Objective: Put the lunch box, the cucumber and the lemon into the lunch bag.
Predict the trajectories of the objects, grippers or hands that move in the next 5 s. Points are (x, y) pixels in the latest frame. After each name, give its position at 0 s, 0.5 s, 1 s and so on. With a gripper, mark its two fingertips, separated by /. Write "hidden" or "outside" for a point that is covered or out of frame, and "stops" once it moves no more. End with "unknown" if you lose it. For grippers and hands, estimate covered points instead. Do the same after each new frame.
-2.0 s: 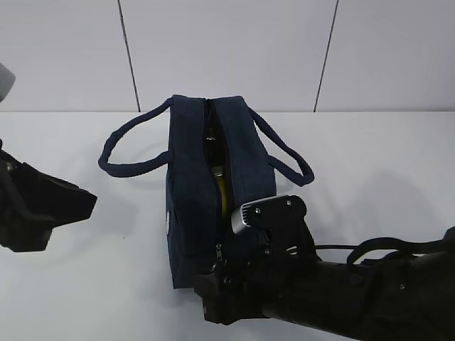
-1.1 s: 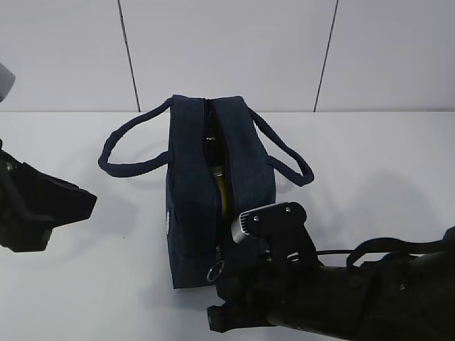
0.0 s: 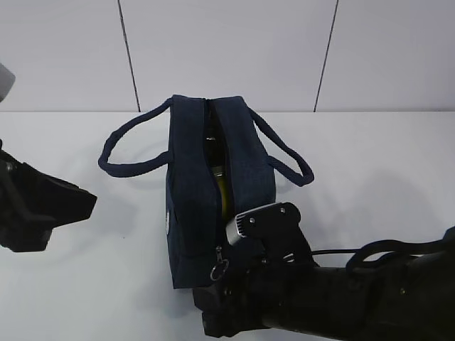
robot's left gripper: (78, 199)/(92, 207) (78, 199)/(92, 207) (78, 199)/(92, 207) (78, 199)/(92, 207) (78, 199)/(92, 207) (78, 199)/(91, 207) (78, 200)/(91, 208) (78, 201)/(92, 209) (81, 204)/(95, 211) (77, 220)/(90, 228) (75, 223)/(89, 231)
robot's right gripper: (196, 296)/(223, 282) (200, 275)/(228, 268) (203, 271)/(227, 266) (215, 269)/(218, 269) (214, 282)/(214, 282) (218, 280)/(218, 280) (216, 269)/(216, 269) (218, 255)/(218, 255) (220, 251)/(220, 251) (207, 225)/(207, 225) (198, 186)/(198, 186)

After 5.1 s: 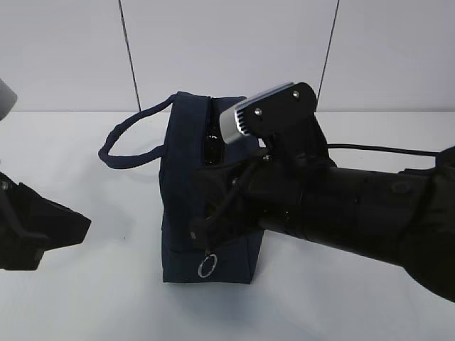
robot's left gripper: (73, 227)/(87, 235) (69, 248)/(84, 257) (69, 249)/(85, 259) (67, 253)/(83, 264) (67, 252)/(83, 263) (68, 250)/(84, 260) (68, 246)/(83, 257) (72, 239)/(88, 249) stops
robot's right gripper: (195, 179)/(195, 179) (216, 213)/(222, 209) (204, 231)/(242, 211) (235, 245)/(267, 224) (237, 302)/(263, 267) (215, 307)/(242, 279) (205, 293)/(233, 269) (189, 301)/(218, 280) (184, 274)/(214, 258) (194, 267)/(225, 256) (196, 266)/(227, 256)

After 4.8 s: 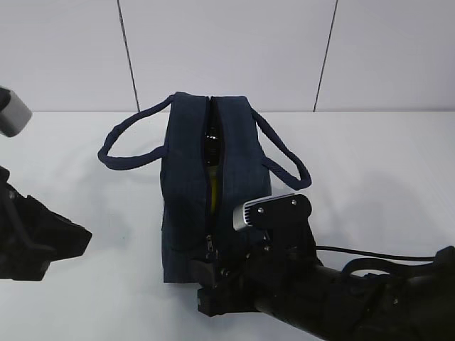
robot's left gripper: (72, 237)/(87, 248) (72, 235)/(88, 246) (73, 233)/(88, 244) (72, 233)/(88, 243) (72, 232)/(88, 243) (72, 232)/(87, 243) (72, 232)/(87, 243) (72, 232)/(87, 243) (72, 231)/(88, 242) stops
robot's right gripper: (195, 267)/(227, 256) (196, 266)/(227, 256) (205, 270)/(224, 265) (185, 269)/(203, 261) (198, 257)/(217, 253) (190, 264)/(213, 258) (196, 262)/(219, 257) (194, 254)/(217, 250) (200, 248)/(222, 246) (209, 247)/(214, 247) (222, 258)/(222, 258)

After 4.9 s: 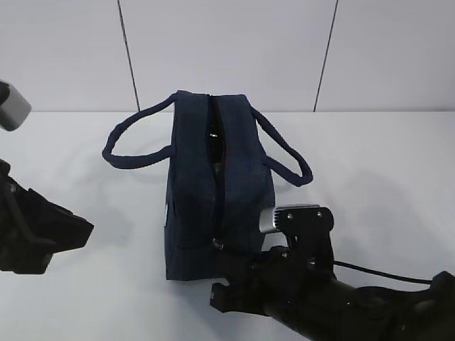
robot's right gripper: (219, 258)/(219, 258) (217, 257)/(217, 257) (217, 267)/(219, 267) (198, 274)/(228, 266) (196, 278)/(226, 269) (191, 267)/(221, 258) (194, 257)/(223, 248) (197, 252)/(218, 243) (200, 261)/(217, 253) stops

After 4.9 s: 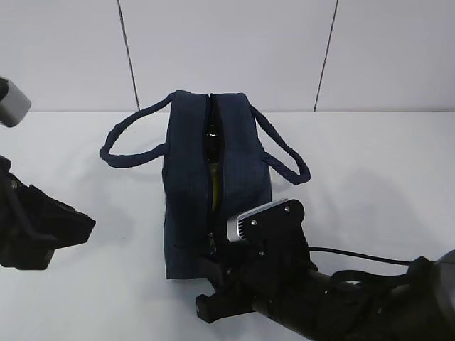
navy blue lunch bag: (213, 183) (213, 183) (213, 183) (211, 182) (210, 181) (211, 180) (207, 180) (204, 181) (198, 177) stops
robot's left gripper: (76, 224)/(92, 235) (76, 224)/(92, 235) (76, 224)/(92, 234) (71, 232)/(87, 243) (62, 252)/(77, 264) (61, 258)/(77, 270) (61, 259)/(77, 270) (66, 250)/(82, 261) (87, 237)/(103, 248) (123, 205)/(149, 223) (152, 194)/(171, 206)
robot's right gripper: (201, 263)/(217, 256) (206, 260)/(215, 256) (211, 258)/(211, 258) (218, 254)/(218, 254) (209, 238)/(209, 238) (207, 232)/(207, 232) (194, 211)/(194, 211) (193, 184)/(193, 184) (179, 151)/(179, 151) stops

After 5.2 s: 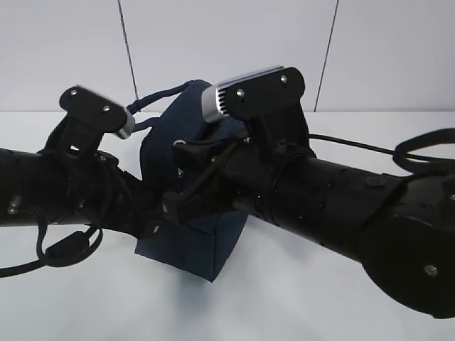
navy blue lunch bag: (197, 178) (201, 181) (202, 183) (202, 185) (202, 192) (201, 192) (201, 191) (199, 193) (195, 195) (191, 196) (191, 196)
robot's left gripper: (160, 202)/(162, 203) (167, 206)/(168, 207) (164, 204)/(164, 204) (170, 216)/(171, 217) (167, 231)/(168, 232) (167, 232)/(167, 232) (168, 230)/(168, 230) (158, 223)/(169, 231) (106, 157)/(138, 165) (104, 120)/(134, 118) (144, 145)/(170, 142)
robot's right gripper: (179, 153)/(179, 153) (193, 134)/(193, 134) (211, 99)/(211, 99) (208, 93)/(208, 93) (216, 89)/(216, 89) (217, 76)/(217, 76) (219, 80)/(219, 80) (216, 84)/(216, 84) (212, 87)/(212, 87) (211, 85)/(211, 85) (212, 90)/(212, 90)

